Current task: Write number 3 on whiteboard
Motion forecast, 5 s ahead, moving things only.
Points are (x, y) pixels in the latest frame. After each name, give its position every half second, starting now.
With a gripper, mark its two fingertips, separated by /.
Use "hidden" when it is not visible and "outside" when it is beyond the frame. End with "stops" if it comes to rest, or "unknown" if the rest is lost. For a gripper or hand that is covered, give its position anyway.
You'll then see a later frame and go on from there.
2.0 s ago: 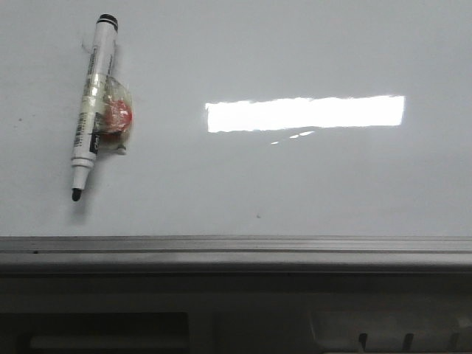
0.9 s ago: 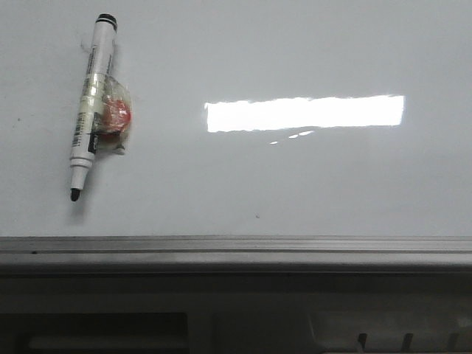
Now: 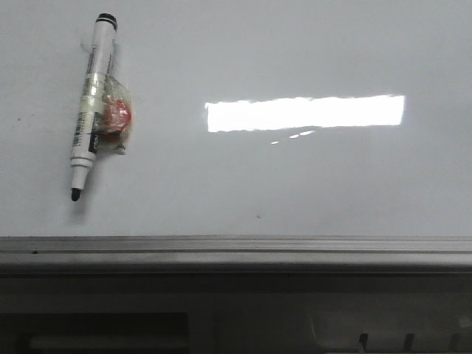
white marker with taped red magnet: (96, 108) (96, 108) (92, 107) (87, 106) (89, 23) (75, 12) (74, 13) (97, 17) (228, 14) (254, 23) (297, 40)

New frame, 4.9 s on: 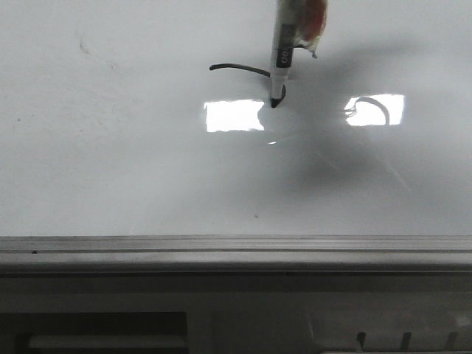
white marker with taped red magnet: (293, 33) (314, 69) (288, 107) hidden hidden hidden hidden hidden hidden (119, 24) (130, 29)
left gripper: outside outside outside outside outside outside outside outside outside (133, 62)/(103, 71) (142, 67)/(115, 76)

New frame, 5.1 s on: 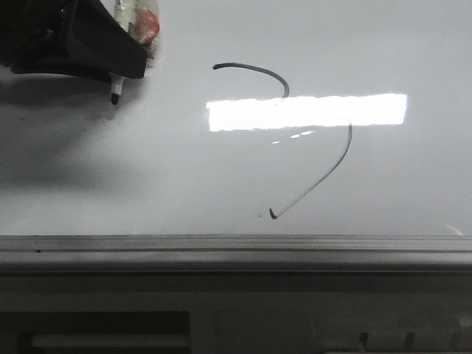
white marker with taped red magnet: (131, 28) (143, 35) (138, 39) stops
left gripper: (144, 66)/(117, 74) (153, 60)/(118, 72) outside outside outside outside outside outside outside outside outside

